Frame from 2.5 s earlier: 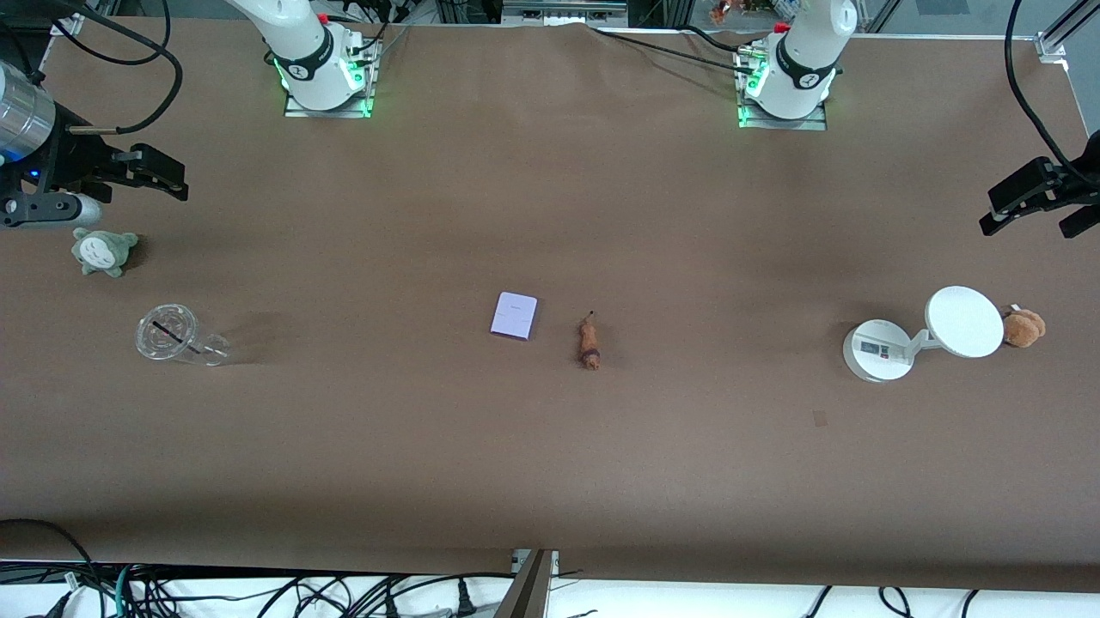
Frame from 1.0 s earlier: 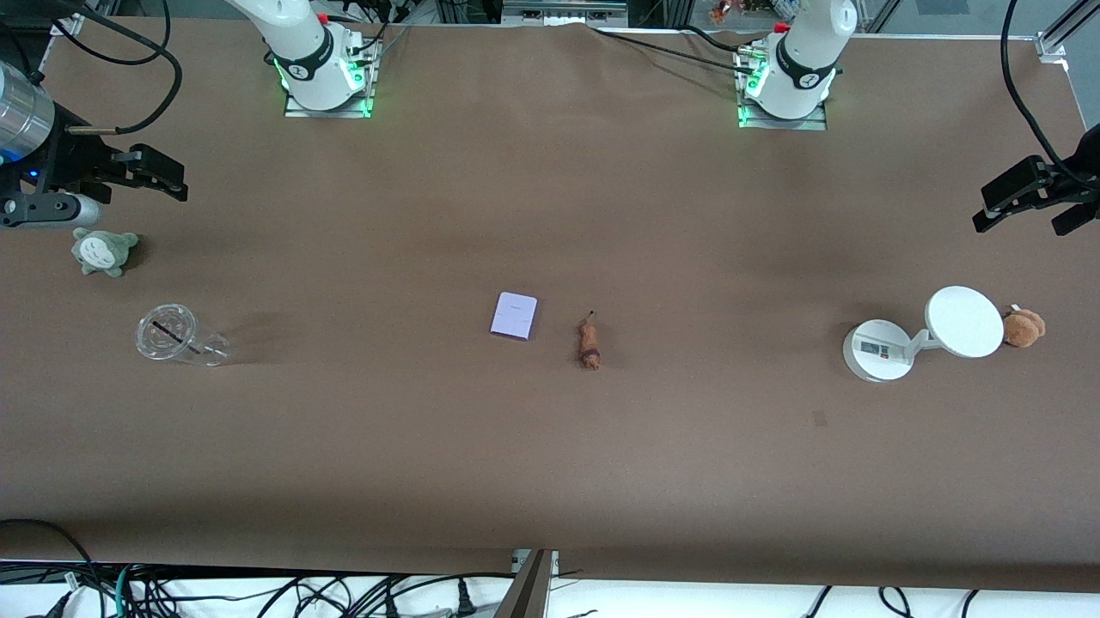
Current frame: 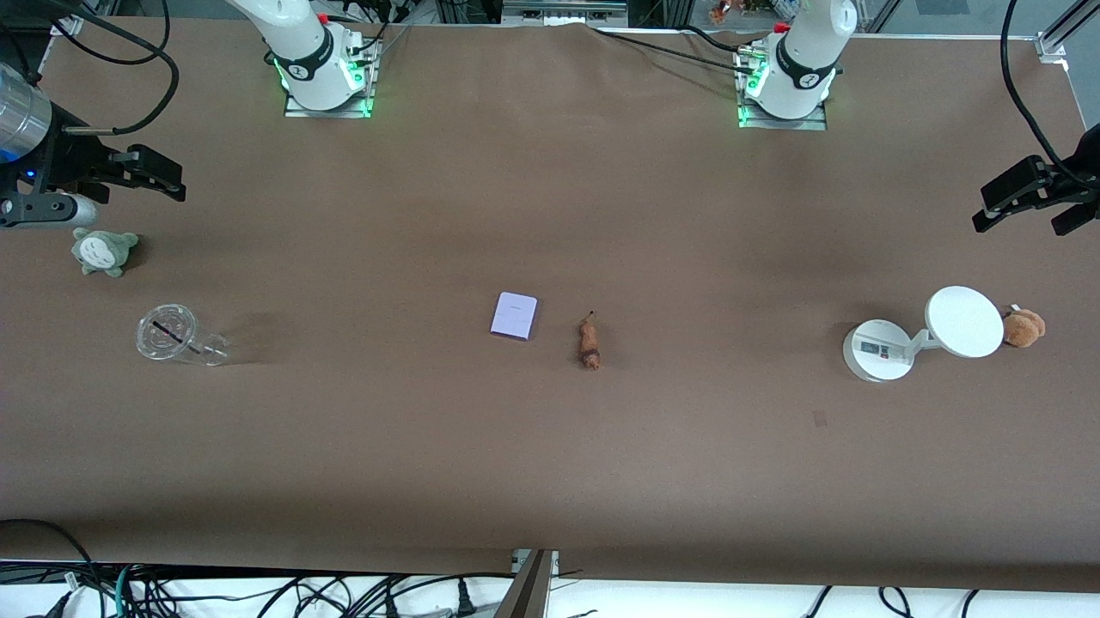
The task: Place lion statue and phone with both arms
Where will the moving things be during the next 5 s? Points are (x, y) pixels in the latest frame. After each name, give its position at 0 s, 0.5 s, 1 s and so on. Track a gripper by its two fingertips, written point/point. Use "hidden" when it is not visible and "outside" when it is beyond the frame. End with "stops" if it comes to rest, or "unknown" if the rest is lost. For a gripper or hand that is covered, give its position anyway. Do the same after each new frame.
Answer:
robot's left gripper: (977, 226)/(1051, 228) (973, 226)/(1052, 228) (977, 226)/(1056, 227) (979, 226)/(1057, 227) (975, 222)/(1053, 223) (975, 221)/(1053, 222) (978, 221)/(1056, 222) (923, 272)/(989, 276) (897, 312)/(959, 311) (878, 296)/(940, 295) (748, 321)/(804, 312)
robot's right gripper: (110, 197)/(180, 196) (110, 197)/(180, 196) (110, 197)/(180, 196) (109, 198)/(179, 197) (111, 198)/(180, 197) (113, 198)/(183, 196) (114, 199)/(184, 196) (117, 199)/(187, 196) (129, 207)/(198, 203) (146, 231)/(213, 228) (163, 244)/(228, 240)

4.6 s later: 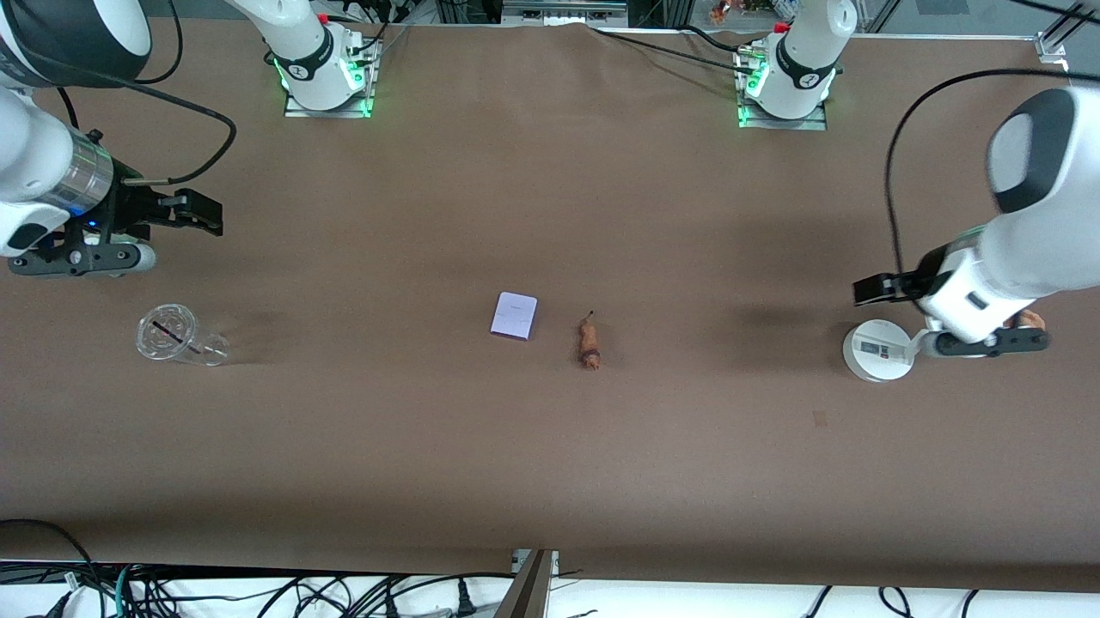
brown lion statue: (589, 343) (589, 343) (589, 343) hidden hidden hidden hidden hidden (825, 348) (818, 349) (807, 350)
robot's left gripper: (860, 299)/(921, 296) (725, 324)/(780, 315) (616, 341)/(662, 324) (560, 337)/(603, 321) (565, 345)/(606, 329) (579, 344)/(595, 340) (606, 367)/(623, 364) (719, 364)/(737, 364) (812, 346)/(829, 348) (808, 349)/(824, 350) (798, 353)/(814, 354)
robot's right gripper: (150, 234)/(217, 230) (166, 246)/(230, 242) (190, 263)/(252, 258) (212, 281)/(272, 275) (250, 293)/(307, 287) (314, 286)/(369, 286) (363, 289)/(416, 293) (429, 289)/(477, 297) (471, 294)/(515, 304) (489, 304)/(532, 313) (491, 306)/(533, 315)

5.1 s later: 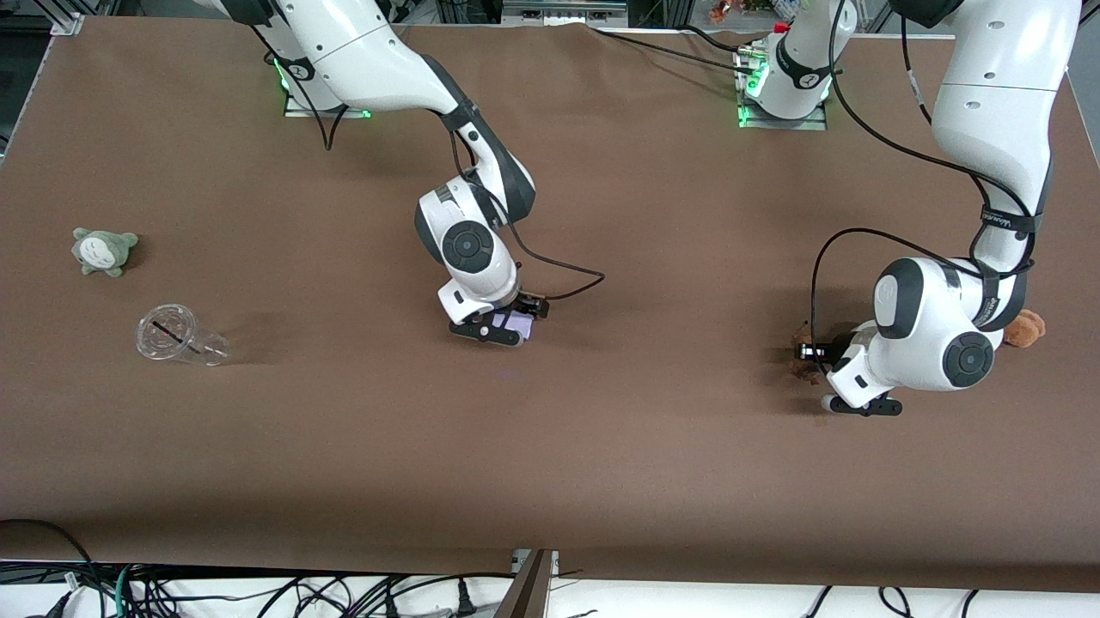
lavender folding phone: (514, 316) (514, 316) (513, 317) (464, 346) (332, 370) (277, 361) stops
robot's left gripper: (798, 353)/(814, 354) (789, 351)/(826, 354) (807, 333)/(854, 338) (884, 262)/(945, 269) (959, 174)/(1029, 174) (925, 221)/(988, 220) (939, 219)/(1006, 218) (961, 232)/(1032, 230) (989, 224)/(1067, 223) (985, 231)/(1064, 229) (981, 233)/(1060, 231)
robot's right gripper: (491, 306)/(533, 315) (495, 305)/(537, 314) (497, 307)/(534, 314) (438, 332)/(478, 335) (313, 360)/(354, 361) (258, 347)/(297, 354) (255, 347)/(294, 351) (253, 351)/(293, 353) (242, 365)/(290, 366) (183, 345)/(242, 341) (138, 281)/(204, 276)

